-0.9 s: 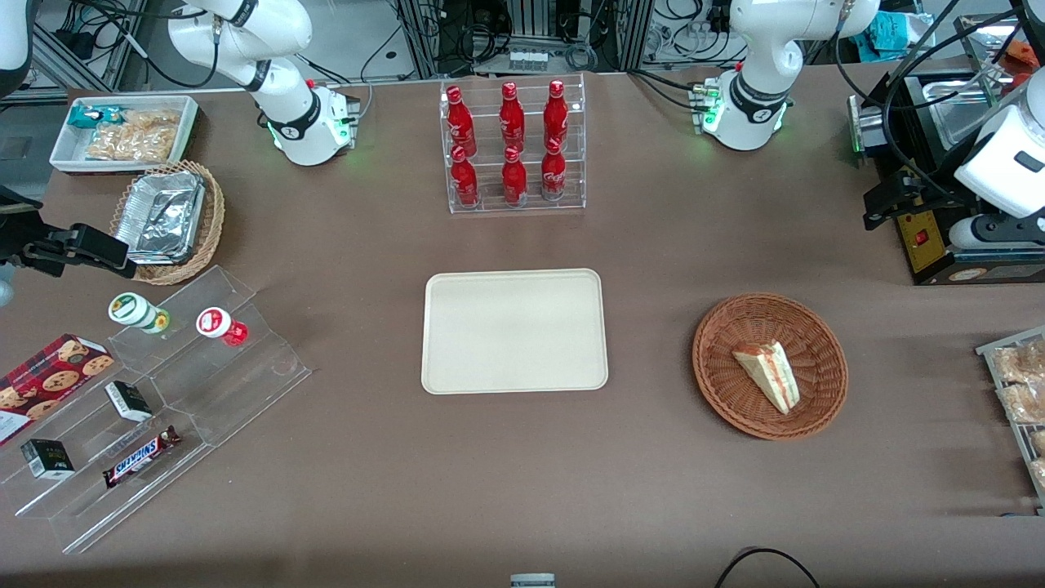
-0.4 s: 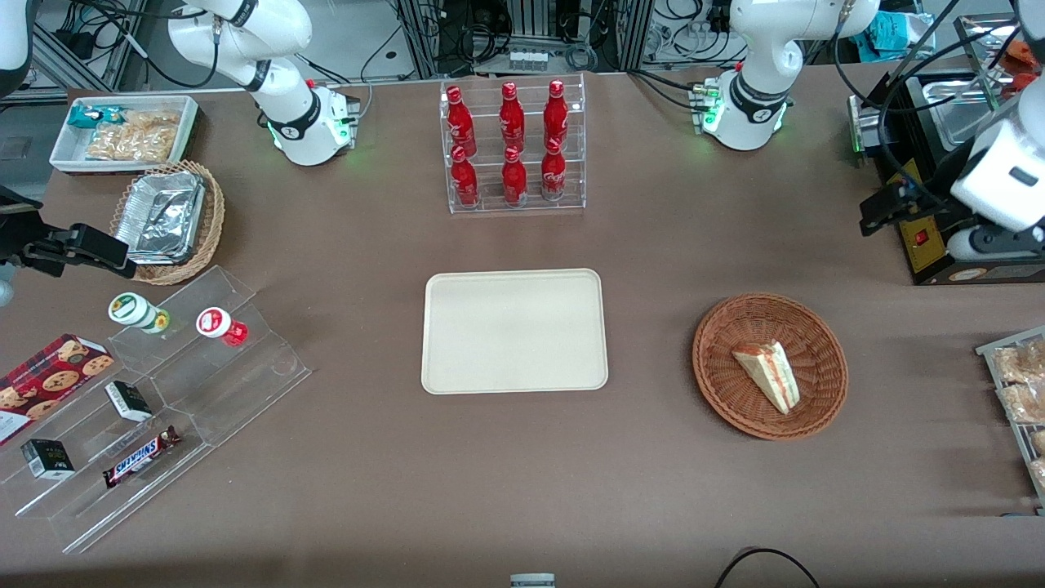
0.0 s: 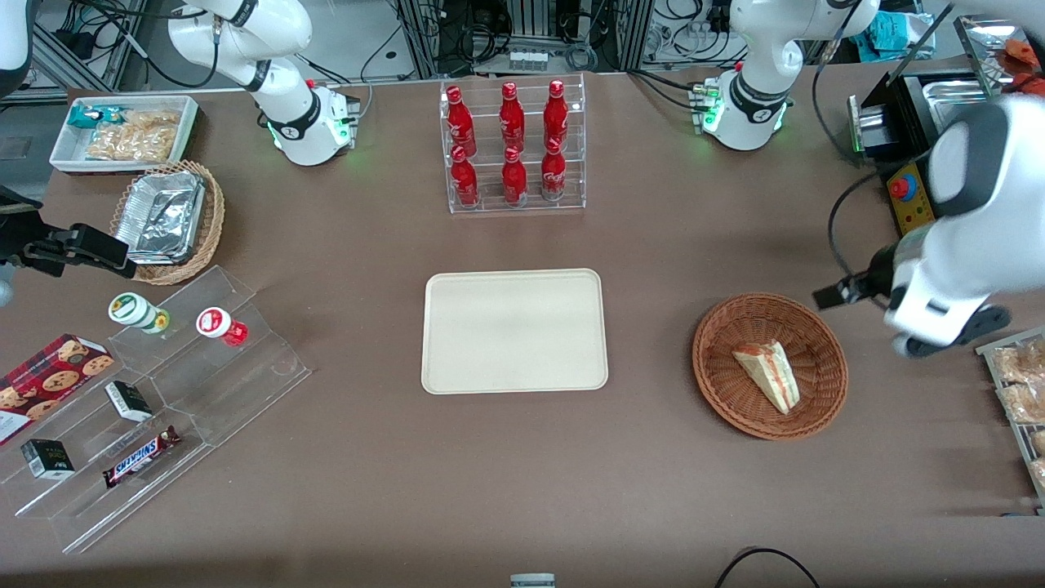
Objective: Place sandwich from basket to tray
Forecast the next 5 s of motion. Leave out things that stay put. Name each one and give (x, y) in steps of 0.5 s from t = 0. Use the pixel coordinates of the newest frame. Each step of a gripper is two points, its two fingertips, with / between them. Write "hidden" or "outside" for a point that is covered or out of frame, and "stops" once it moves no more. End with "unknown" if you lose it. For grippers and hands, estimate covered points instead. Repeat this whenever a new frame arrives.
triangular sandwich: (767, 374) (767, 374) (767, 374) (765, 373) (696, 352) (616, 339) (537, 326) (519, 323) stops
gripper: (820, 298)/(874, 277) (779, 368)/(817, 338) (757, 377)/(790, 348) (764, 373)/(779, 358) (695, 348)/(705, 341) (560, 307)/(571, 304) (520, 311)/(530, 311) (506, 316)/(535, 316) (551, 330)/(602, 326) (676, 314)/(730, 309) (787, 278)/(847, 272)

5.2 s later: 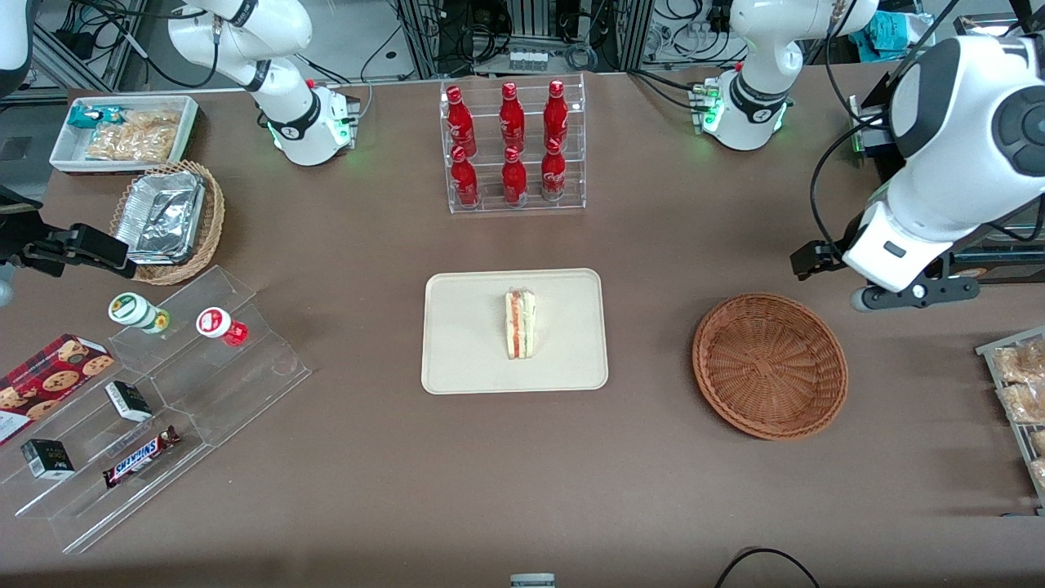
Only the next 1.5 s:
gripper: (802, 275)/(862, 267) (808, 265)/(872, 259) (813, 246)/(877, 240) (817, 229)/(883, 227)

